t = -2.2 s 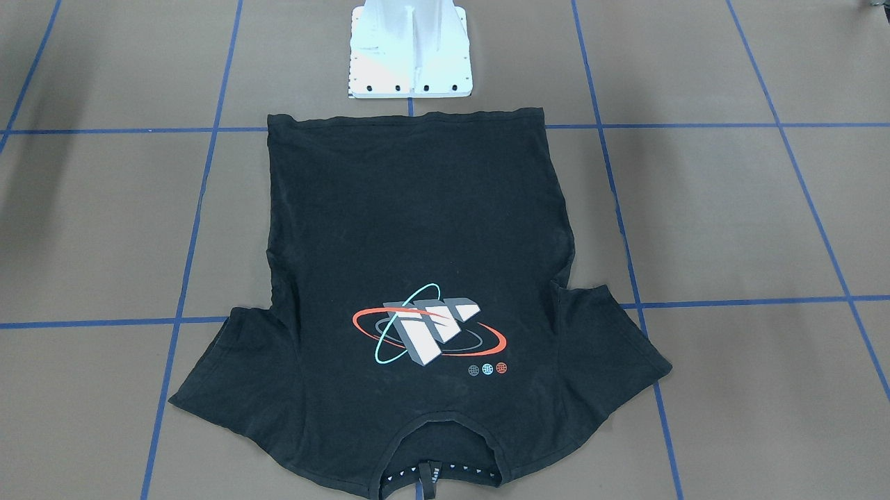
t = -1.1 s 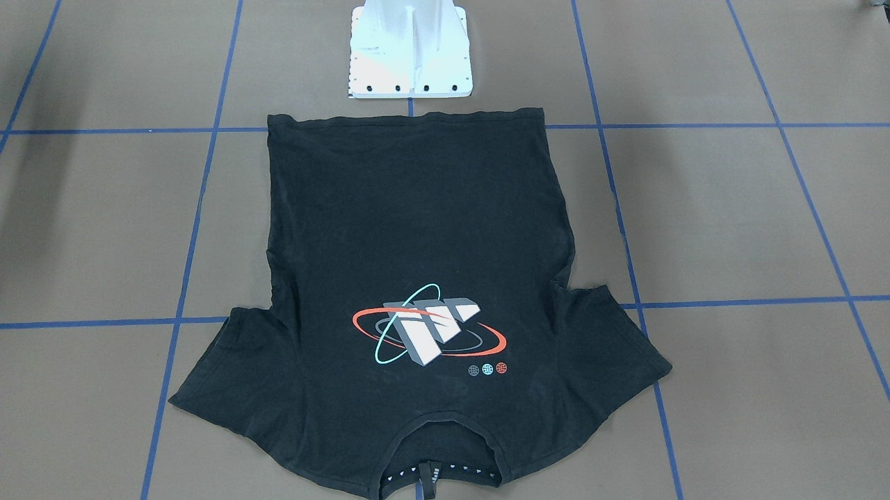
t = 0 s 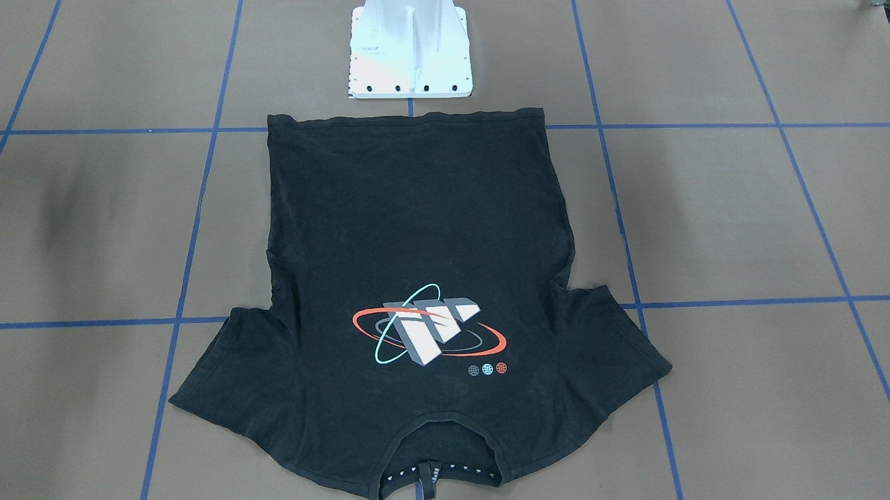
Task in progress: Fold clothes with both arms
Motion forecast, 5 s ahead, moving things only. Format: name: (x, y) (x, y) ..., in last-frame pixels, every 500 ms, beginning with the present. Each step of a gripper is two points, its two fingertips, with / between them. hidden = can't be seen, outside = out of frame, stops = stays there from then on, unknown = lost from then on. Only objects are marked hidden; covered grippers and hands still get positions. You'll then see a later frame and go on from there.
robot's left gripper: outside outside/(840, 278) (869, 301)/(811, 278) (861, 301)/(804, 278) stops
robot's right gripper: outside (56, 302)/outside (140, 353)/(84, 362) (197, 368)/(145, 375) (206, 383)/(159, 392) (197, 387)/(160, 395) (190, 390)/(166, 396) (183, 393)/(172, 396) (176, 398)/(175, 398) (196, 404)/(195, 404) (268, 390)/(267, 390)

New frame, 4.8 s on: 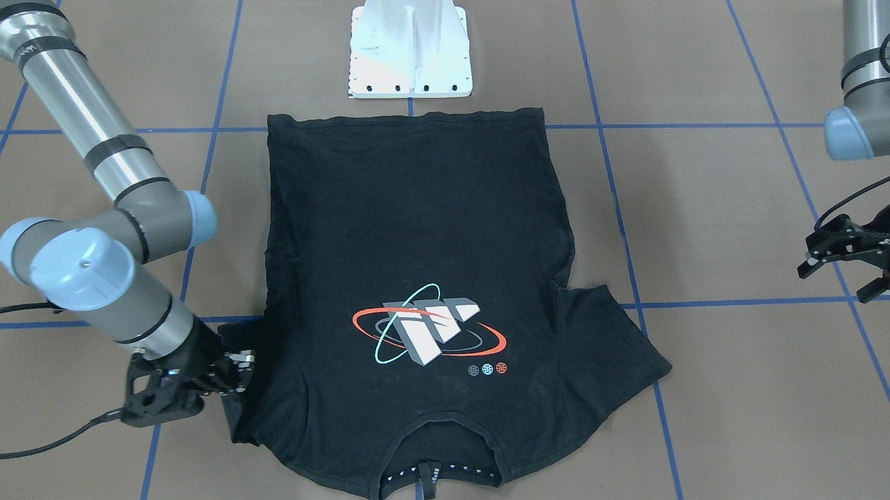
robot's left gripper: (856, 298)/(801, 275) (856, 298)/(800, 275) (856, 298)/(801, 275) (856, 298)/(801, 275) (856, 298)/(800, 275) (852, 301)/(796, 277) (783, 310)/(731, 292) (728, 340)/(679, 335) (694, 365)/(647, 363) (683, 366)/(642, 364) (678, 367)/(645, 365)
robot's right gripper: (243, 397)/(243, 397) (305, 372)/(304, 372) (351, 371)/(350, 371) (365, 372)/(365, 372) (376, 371)/(372, 371) (397, 374)/(352, 372) (363, 364)/(300, 366) (251, 339)/(184, 349) (172, 317)/(104, 331) stops

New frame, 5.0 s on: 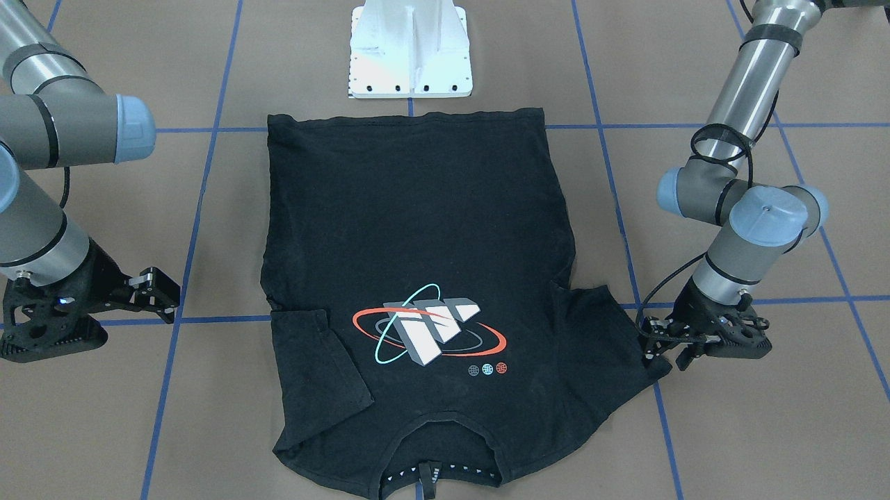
robot's left gripper: (678, 367)/(645, 365) (678, 368)/(649, 367) (677, 372)/(656, 372) (667, 373)/(664, 373) (650, 372)/(649, 372) (593, 378)/(593, 378) (512, 364)/(512, 364) (492, 366)/(492, 366) (504, 360)/(477, 365) (529, 313)/(486, 311) (559, 238)/(520, 229)
robot's right gripper: (171, 318)/(103, 332) (172, 318)/(104, 332) (174, 318)/(106, 331) (174, 317)/(107, 331) (174, 318)/(106, 331) (174, 318)/(107, 331) (174, 317)/(107, 330) (175, 317)/(107, 330) (178, 316)/(111, 328) (204, 280)/(142, 287) (255, 203)/(201, 203)

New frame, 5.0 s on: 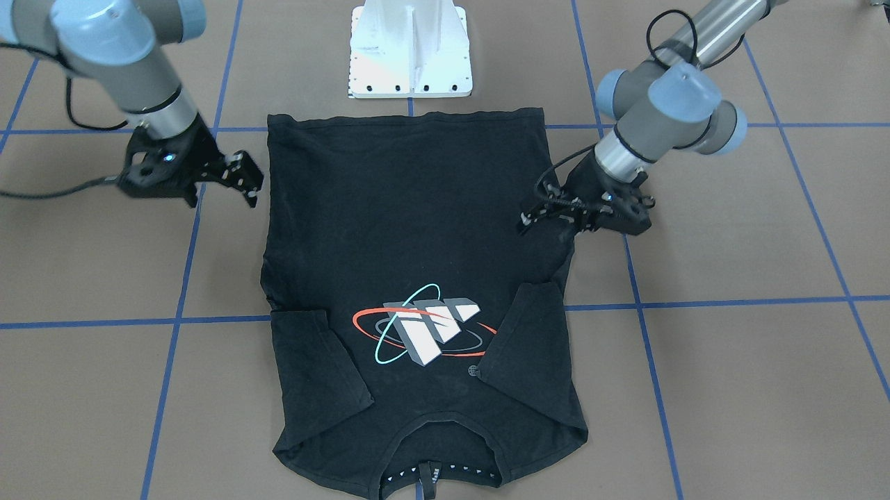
robot's left gripper: (558, 242)/(519, 233) (557, 158)/(520, 149) (547, 117)/(510, 114) (553, 116)/(517, 113) (553, 116)/(518, 114) (544, 119)/(524, 118) (543, 119)/(525, 118) (533, 117)/(532, 117) (531, 114)/(530, 114) stops
robot's right gripper: (253, 206)/(199, 206) (280, 141)/(231, 141) (287, 110)/(239, 109) (289, 104)/(242, 104) (289, 104)/(242, 103) (289, 104)/(242, 103) (289, 104)/(242, 103) (288, 104)/(241, 103) (287, 105)/(240, 104) (296, 111)/(251, 112) (290, 121)/(247, 121)

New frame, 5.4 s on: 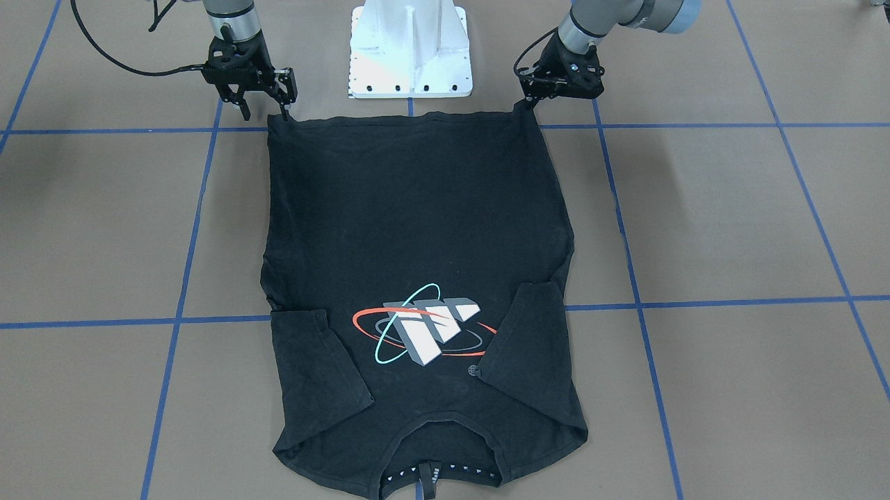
black printed T-shirt: (421, 301) (421, 301) (421, 301) (421, 301) (421, 301) (425, 274) (428, 241) (427, 216) (425, 216) (427, 233) (429, 251)
robot's left gripper: (526, 109)/(525, 109) (526, 109)/(525, 109) (526, 109)/(525, 109) (526, 109)/(525, 109) (526, 109)/(525, 109) (521, 95)/(520, 95) (522, 38)/(522, 38) outside (540, 34)/(539, 34) (553, 90)/(552, 90) (570, 120)/(569, 120)
robot's right gripper: (286, 120)/(249, 120) (286, 118)/(262, 118) (283, 119)/(261, 119) (280, 120)/(268, 120) (275, 120)/(271, 120) (274, 111)/(274, 111) (272, 68)/(272, 68) (276, 10)/(275, 10) (259, 48)/(258, 48) (262, 110)/(261, 110) (251, 138)/(251, 138)

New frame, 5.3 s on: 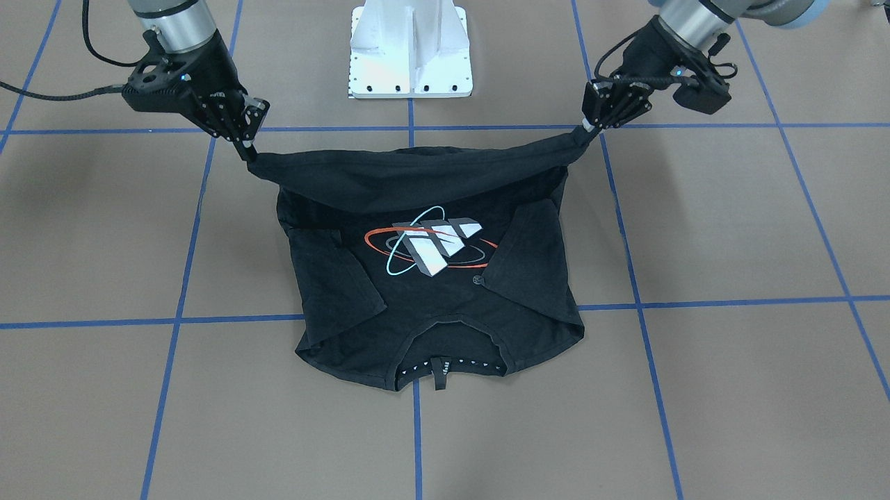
black printed T-shirt: (430, 260) (431, 265) (432, 271) (434, 276) stops
robot's left gripper: (578, 146)/(577, 145) (592, 192)/(591, 192) (598, 244)/(598, 244) (599, 286)/(599, 286) (595, 298)/(594, 299) (596, 301)/(595, 302) (597, 303)/(595, 303) (624, 303)/(590, 301) (644, 263)/(598, 256) (615, 199)/(575, 188) (585, 175)/(550, 164)
robot's right gripper: (252, 160)/(251, 160) (249, 212)/(249, 212) (254, 256)/(254, 256) (264, 293)/(264, 292) (261, 319)/(261, 319) (257, 327)/(257, 327) (257, 328)/(257, 328) (280, 335)/(247, 329) (276, 322)/(219, 316) (247, 298)/(190, 298) (244, 296)/(187, 296)

